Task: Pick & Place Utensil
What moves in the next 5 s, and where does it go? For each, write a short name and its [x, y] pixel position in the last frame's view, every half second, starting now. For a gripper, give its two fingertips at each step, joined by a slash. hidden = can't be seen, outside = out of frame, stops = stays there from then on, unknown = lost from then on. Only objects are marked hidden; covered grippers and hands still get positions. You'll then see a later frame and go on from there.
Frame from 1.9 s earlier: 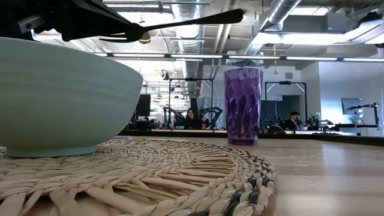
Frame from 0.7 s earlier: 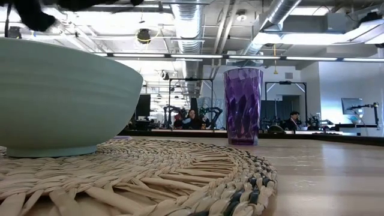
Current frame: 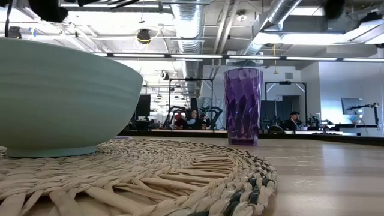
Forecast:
black fork: [153, 0] [153, 0] [153, 0] [153, 0] [150, 0] [144, 0] [117, 3] [97, 12] [101, 40] [109, 57] [106, 57]
pale green bowl: [56, 95] [56, 95] [56, 95] [56, 95] [56, 95] [56, 95] [56, 95] [56, 95] [56, 95] [57, 92] [59, 86]
robot's right gripper: outside outside outside outside outside outside outside outside outside outside [109, 22]/[109, 23]

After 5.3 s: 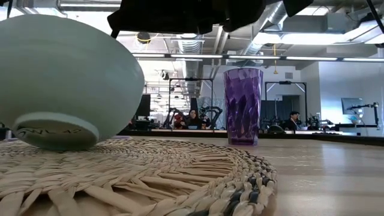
black fork: [104, 58] [106, 62] [107, 66] [107, 67] [107, 70] [108, 74] [109, 63] stops
pale green bowl: [61, 83] [59, 82] [58, 82] [56, 84] [58, 91] [61, 93] [62, 93] [63, 97] stops
robot's left gripper: outside outside [107, 13]/[101, 9] [65, 72]/[65, 72] [53, 78]/[53, 78] [55, 72]/[54, 72] [59, 66]/[58, 66] [70, 21]/[69, 20] outside outside [149, 1]/outside
robot's right gripper: [110, 24]/[110, 24] [109, 17]/[110, 20] [111, 17]/[111, 20] [111, 16]/[111, 20] [116, 18]/[116, 23] [124, 29]/[123, 35] outside/[122, 10] outside outside [203, 36]/[205, 41] [216, 64]/[220, 65]

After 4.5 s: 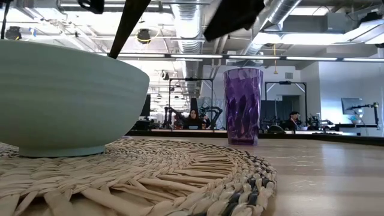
purple translucent cup: [243, 106] [246, 106] [249, 106] [235, 88] [207, 71] [196, 85] [188, 85] stops
robot's left gripper: outside [149, 1]/outside outside outside [151, 2]/outside [153, 5]/[151, 0] [153, 5]/[151, 0] [153, 5]/[151, 0] [153, 6]/[151, 1] [145, 19]/[145, 17] [124, 20]/[126, 18]
robot's right gripper: [203, 36]/[205, 41] [216, 64]/[220, 65] [233, 83]/[238, 83] [231, 78]/[231, 78] [197, 10]/[197, 11] [173, 49]/[174, 50] [170, 45]/[173, 50] [169, 26]/[173, 32] outside outside outside

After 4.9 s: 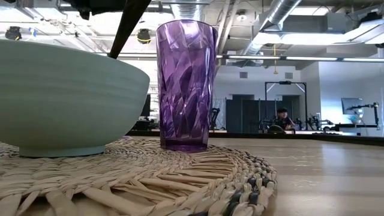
purple straw: [113, 137] [113, 137] [113, 137] [113, 137] [114, 137] hidden hidden [131, 0] [175, 2] [185, 15] [195, 47]
robot's left gripper: [128, 10]/[129, 7] [121, 51]/[124, 50] [114, 91]/[117, 91] [96, 134]/[99, 135] [96, 141]/[96, 141] [136, 96]/[136, 96] [135, 6]/[135, 6] outside outside outside [213, 7]/[214, 3]
robot's right gripper: outside outside [285, 35]/[286, 38] [258, 31]/[260, 35] [253, 34]/[255, 37] [250, 38]/[252, 42] [249, 37]/[251, 41] [247, 35]/[249, 38] [244, 40]/[246, 43] stops

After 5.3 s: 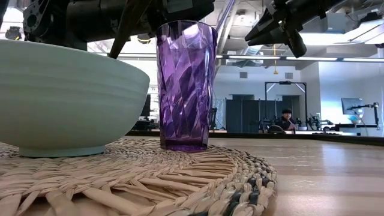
robot's left gripper: [213, 9]/[214, 2] outside outside [101, 12]/[99, 11] [101, 38]/[100, 38] [108, 52]/[107, 51] [108, 65]/[107, 64] [109, 58]/[108, 57] stops
robot's right gripper: [244, 40]/[246, 43] [244, 40]/[246, 43] [244, 40]/[246, 43] [244, 40]/[246, 43] outside/[244, 3] outside outside/[301, 2] [306, 32]/[302, 36] [312, 38]/[308, 41] [310, 48]/[307, 50] [311, 43]/[308, 45]

